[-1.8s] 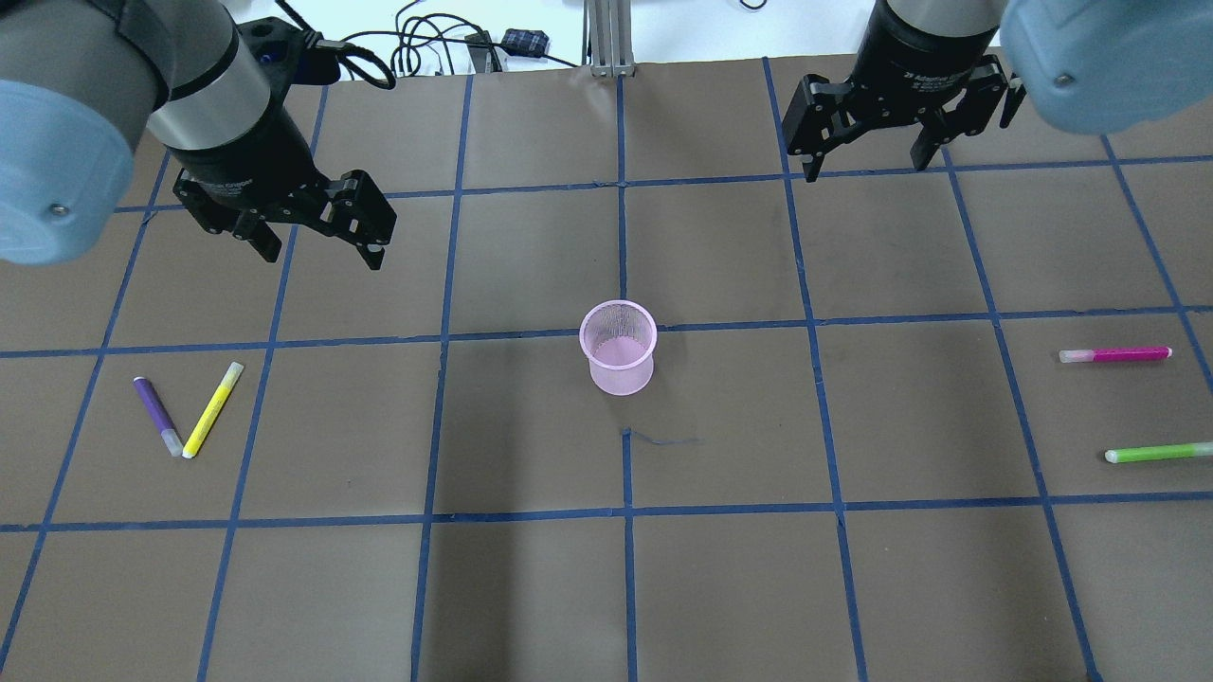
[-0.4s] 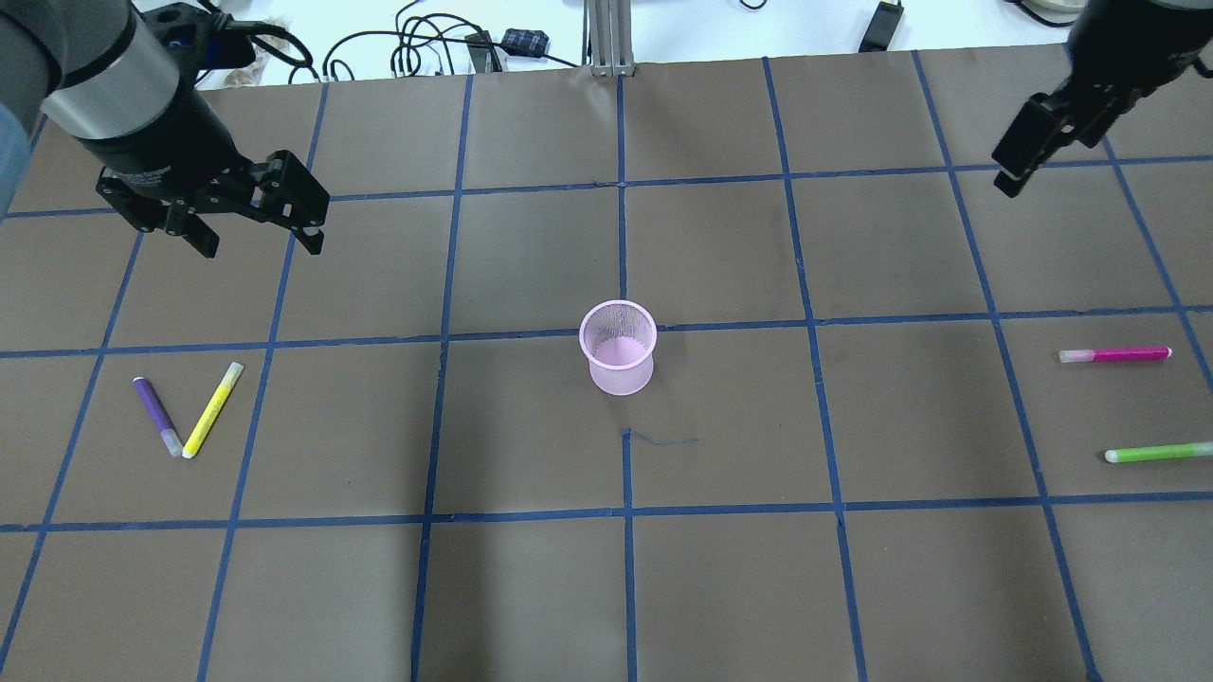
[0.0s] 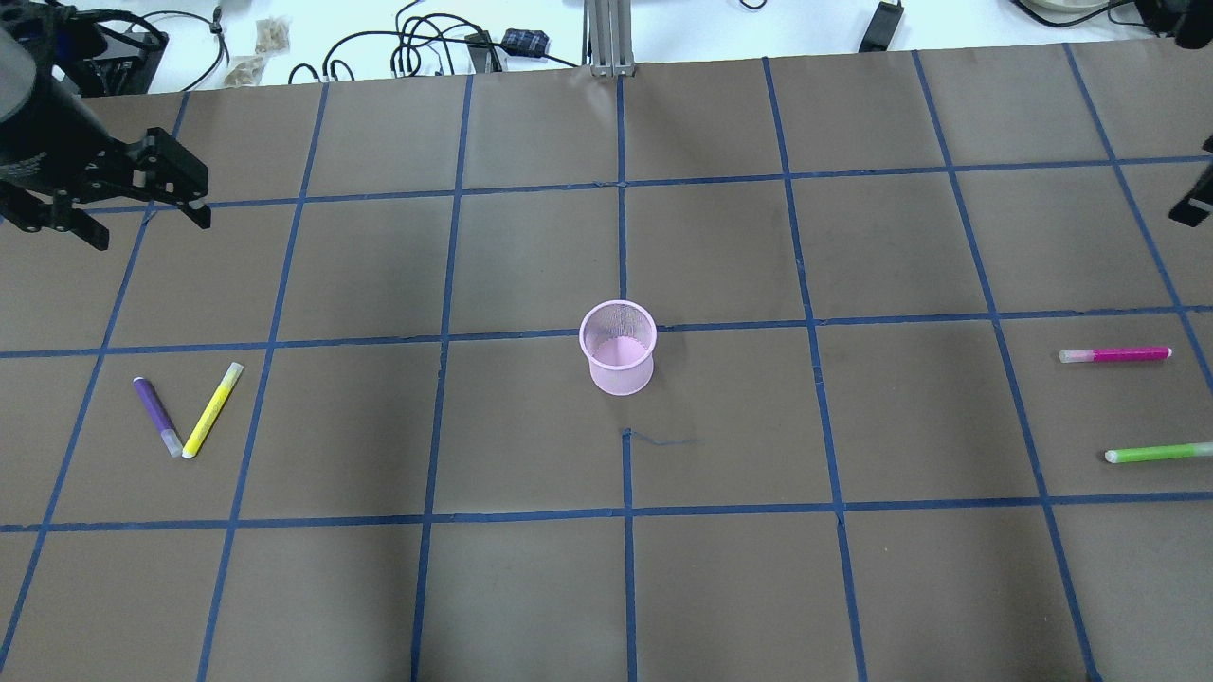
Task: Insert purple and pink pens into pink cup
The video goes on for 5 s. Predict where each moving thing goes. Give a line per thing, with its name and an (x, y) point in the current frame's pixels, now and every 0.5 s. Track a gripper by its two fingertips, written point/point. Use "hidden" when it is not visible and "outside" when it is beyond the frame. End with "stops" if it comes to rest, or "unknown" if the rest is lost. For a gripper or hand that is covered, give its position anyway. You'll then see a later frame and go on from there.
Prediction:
purple pen: (157, 415) (157, 415) (157, 415) (157, 415) (157, 415) (157, 415) (154, 411) (113, 363) (90, 317) (91, 286) (112, 276)
pink pen: (1114, 354) (1114, 354) (1114, 354) (1114, 354) (1114, 354) (1114, 354) (1114, 354) (1118, 352) (1088, 305) (1034, 228) (895, 209)
robot's left gripper: (114, 243)/(207, 223) (9, 258)/(97, 231) (16, 333)/(91, 303) (79, 381)/(141, 348) (113, 398)/(166, 365) (131, 399)/(167, 376) (140, 389)/(151, 381) (92, 337)/(104, 330) (55, 277)/(69, 270) (69, 246)/(83, 240) (92, 239)/(106, 234)
robot's right gripper: (1181, 217)/outside outside outside (1200, 373)/(1160, 308) (1178, 383)/(1139, 320) (1172, 376)/(1139, 317) (1163, 372)/(1137, 324) (1148, 354)/(1142, 343) (1158, 323)/(1152, 311) (1087, 233)/(1083, 220) (942, 207)/(941, 194)

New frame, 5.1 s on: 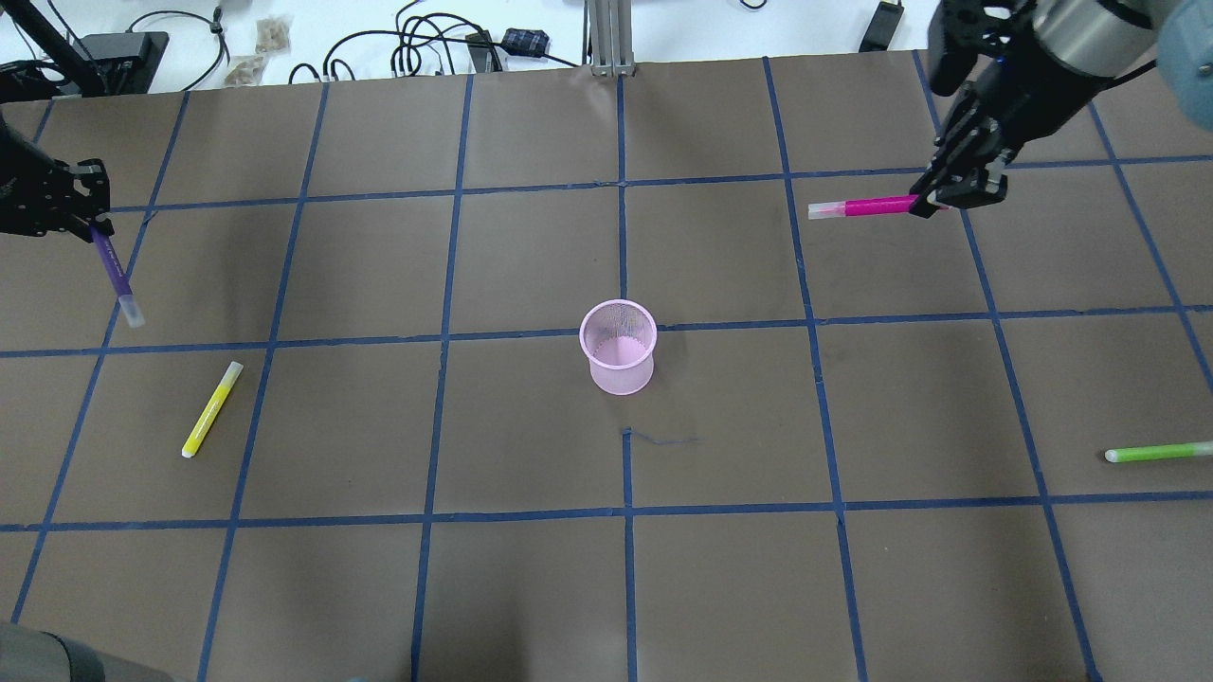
purple pen: (116, 275) (126, 269) (137, 262) (155, 247) (178, 223) (266, 214) (395, 213) (514, 220) (570, 275) (601, 312) (605, 325)
pink pen: (872, 207) hidden hidden hidden (627, 343) stops
robot's left gripper: (96, 237)/(110, 232) (113, 228)/(128, 223) (122, 221)/(137, 216) (130, 215)/(144, 210) (151, 190)/(165, 186) (216, 141)/(230, 137) (361, 131)/(375, 125) (488, 178)/(501, 170) (546, 227)/(558, 219) (561, 263)/(573, 255) (563, 282)/(575, 274)
robot's right gripper: (917, 212)/(917, 199) (771, 252)/(773, 238) (689, 303)/(690, 289) (661, 330)/(663, 316) (657, 332)/(661, 299) (722, 275)/(738, 202) (845, 215)/(888, 144) (855, 205)/(948, 168) (841, 188)/(949, 188) (830, 176)/(936, 182) (831, 177)/(937, 182)

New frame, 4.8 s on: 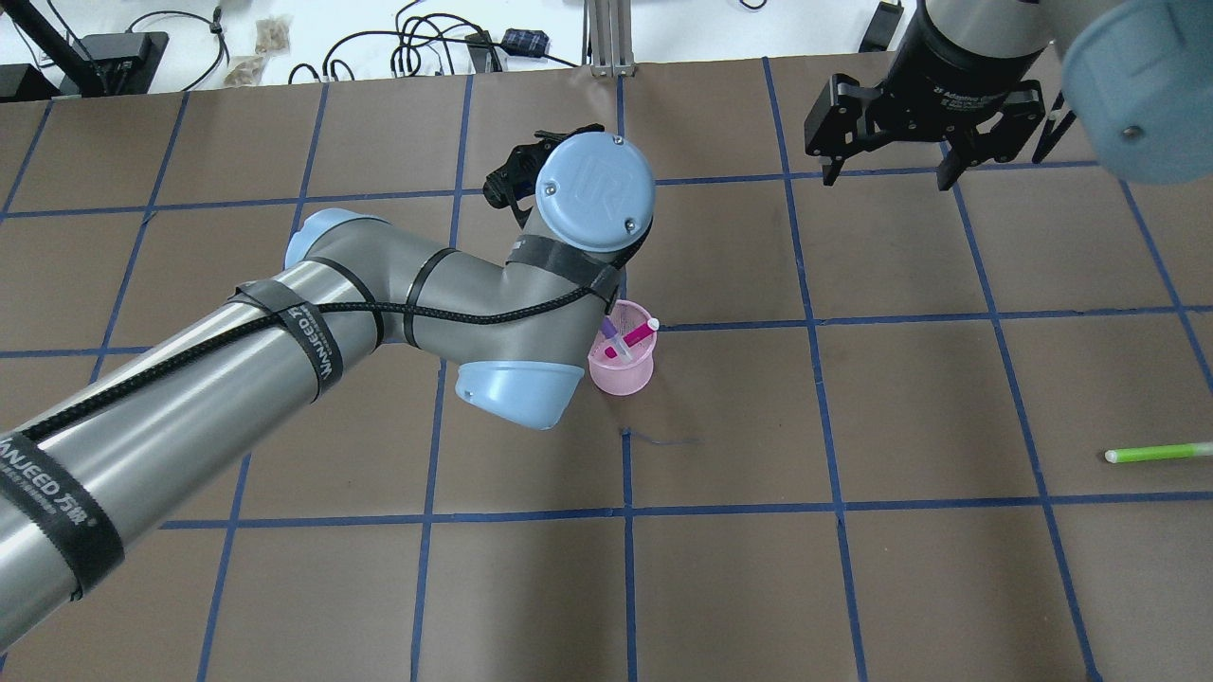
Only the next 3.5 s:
robot's left gripper: (563, 277)/(574, 269) (563, 287)/(574, 279) (564, 292)/(575, 284) (554, 303)/(598, 272) (532, 273)/(602, 242) (452, 213)/(532, 203) (332, 227)/(416, 222) (256, 237)/(346, 237)

